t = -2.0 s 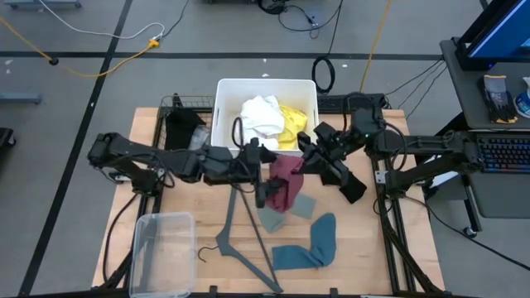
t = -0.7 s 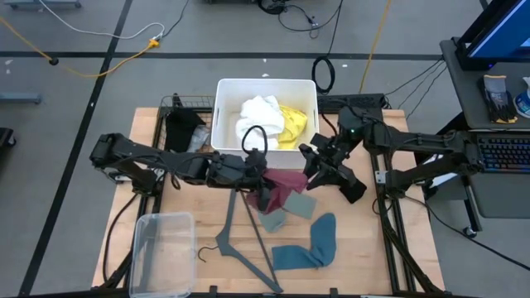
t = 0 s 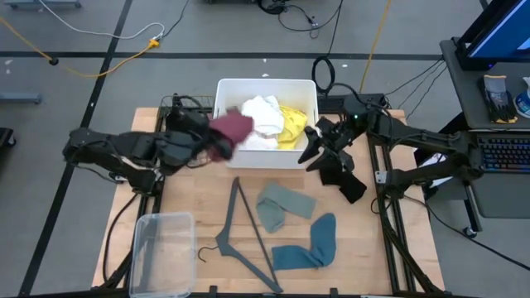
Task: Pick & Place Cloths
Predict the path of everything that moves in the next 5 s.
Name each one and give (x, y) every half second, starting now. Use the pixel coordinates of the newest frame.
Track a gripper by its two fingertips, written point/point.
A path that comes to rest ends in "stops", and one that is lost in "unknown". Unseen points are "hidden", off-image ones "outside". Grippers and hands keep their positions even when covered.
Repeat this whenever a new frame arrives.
maroon cloth: (229, 132) (191, 100) (179, 110) (183, 126) (185, 131) (188, 132) stops
robot's left gripper: (229, 116)/(229, 116) (182, 81)/(182, 81) (170, 93)/(170, 93) (177, 107)/(177, 107) (180, 117)/(182, 117) (176, 114)/(188, 114) (178, 92)/(192, 93) (199, 94)/(209, 101) (212, 106)/(218, 117) (214, 113)/(219, 125) (213, 111)/(219, 123)
robot's right gripper: (307, 168)/(300, 162) (303, 139)/(298, 133) (303, 133)/(299, 127) (303, 133)/(299, 127) (303, 133)/(299, 127) (303, 133)/(299, 127) (307, 141)/(302, 136) (327, 158)/(324, 152) (345, 162)/(347, 155) (342, 176)/(346, 164) (341, 178)/(348, 167)

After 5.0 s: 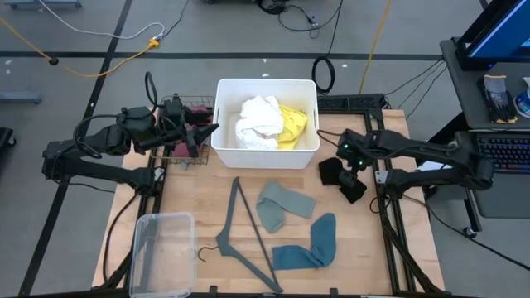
black sock: (342, 180) (342, 180) (342, 180) (345, 183) (339, 186) (321, 186) (307, 183) (299, 175) (295, 167) (295, 160) (298, 159)
robot's left gripper: (213, 111)/(219, 123) (213, 111)/(219, 123) (213, 112)/(219, 123) (213, 112)/(219, 123) (229, 117)/(234, 129) (261, 129)/(262, 143) (279, 146)/(279, 165) (294, 156)/(296, 175) (297, 157)/(299, 175) (299, 152)/(302, 170) (308, 151)/(309, 168)
robot's right gripper: (341, 178)/(348, 167) (340, 177)/(347, 166) (343, 181)/(350, 172) (352, 185)/(352, 185) (338, 191)/(338, 191) (320, 180)/(320, 180) (304, 179)/(304, 179) (299, 165)/(299, 165) (294, 154)/(294, 154) (292, 137)/(292, 137) (291, 133)/(291, 133)

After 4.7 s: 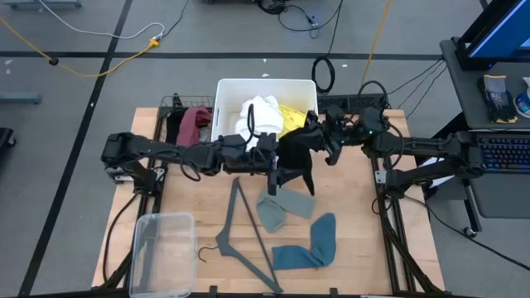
black sock: (296, 158) (300, 159) (292, 167) (269, 183) (241, 201) (191, 224) (170, 252) (170, 270) (172, 269) (175, 262) (176, 257)
robot's left gripper: (303, 153)/(305, 171) (308, 154)/(309, 165) (308, 164)/(308, 165) (287, 187)/(287, 187) (253, 197)/(253, 197) (205, 213)/(205, 213) (179, 229)/(179, 229) (173, 253)/(173, 253) (171, 250)/(172, 250) (161, 255)/(178, 258) (185, 224)/(199, 226)
robot's right gripper: (291, 135)/(291, 135) (291, 133)/(291, 133) (297, 148)/(295, 146) (322, 178)/(312, 173) (331, 186)/(321, 181) (330, 190)/(321, 185) (330, 185)/(322, 179) (329, 183)/(322, 177) (330, 183)/(322, 177) (330, 183)/(322, 177) (335, 195)/(327, 190)

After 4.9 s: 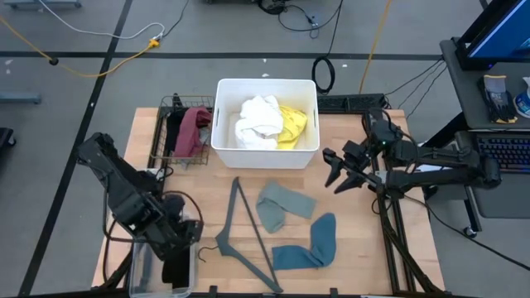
blue sock: (311, 247) (311, 247) (311, 247) (311, 247) (310, 247) (310, 247) (309, 247) (307, 247) (300, 247) (289, 226) (281, 202)
robot's left gripper: (178, 233)/(193, 235) (204, 185)/(212, 193) (197, 169)/(203, 177) (197, 168)/(203, 176) (197, 170)/(203, 179) (197, 171)/(203, 180) (197, 174)/(203, 182) (197, 174)/(203, 183) (199, 179)/(204, 188) (215, 183)/(219, 194) (244, 174)/(249, 191)
robot's right gripper: (334, 191)/(326, 186) (330, 208)/(323, 202) (322, 223)/(318, 216) (332, 242)/(327, 235) (333, 250)/(327, 242) (331, 257)/(319, 243) (328, 252)/(315, 240) (319, 252)/(313, 244) (312, 246)/(312, 246) (291, 219)/(291, 218) (286, 188)/(286, 188)

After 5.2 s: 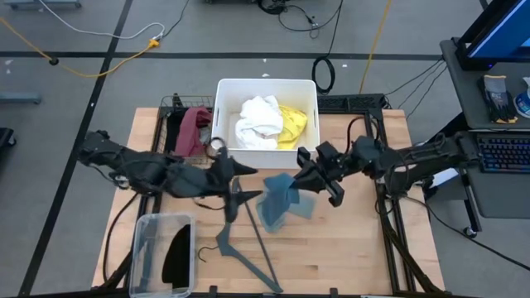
blue sock: (280, 196) (285, 197) (286, 194) (275, 203) (242, 214) (196, 221) (157, 228) (162, 242) (166, 263) stops
robot's left gripper: (258, 170)/(263, 189) (293, 177)/(294, 200) (304, 182)/(305, 189) (296, 203)/(296, 203) (267, 215)/(267, 215) (208, 225)/(208, 225) (167, 231)/(167, 231) (167, 238)/(167, 238) (168, 247)/(168, 247) (173, 255)/(174, 255) (171, 252)/(175, 253)
robot's right gripper: (288, 184)/(288, 184) (288, 178)/(288, 178) (289, 181)/(289, 181) (296, 193)/(291, 188) (303, 201)/(295, 189) (303, 199)/(295, 187) (301, 193)/(293, 181) stops

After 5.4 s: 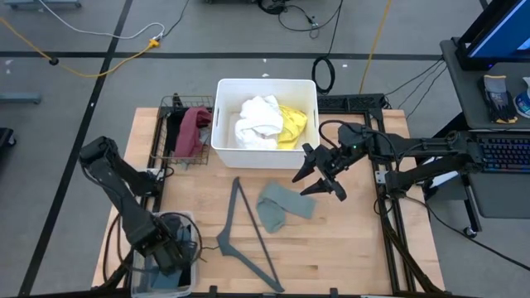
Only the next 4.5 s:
gray-green sock: (282, 204) (282, 204) (282, 204) (282, 204) (282, 205) (281, 205) (280, 206) (278, 208) (276, 212) (274, 190)
robot's left gripper: (163, 250)/(176, 253) (183, 221)/(195, 224) (195, 189)/(202, 196) (195, 187)/(202, 198) (191, 180)/(197, 193) (189, 176)/(194, 190) (189, 176)/(194, 190) (189, 176)/(194, 190) (192, 179)/(196, 193) (216, 179)/(220, 197)
robot's right gripper: (301, 193)/(293, 182) (308, 197)/(304, 185) (300, 215)/(295, 204) (285, 213)/(283, 201) (276, 206)/(278, 196) (275, 203)/(279, 193) (277, 206)/(280, 197) (281, 206)/(281, 205) (277, 209)/(277, 209) (277, 186)/(277, 186)

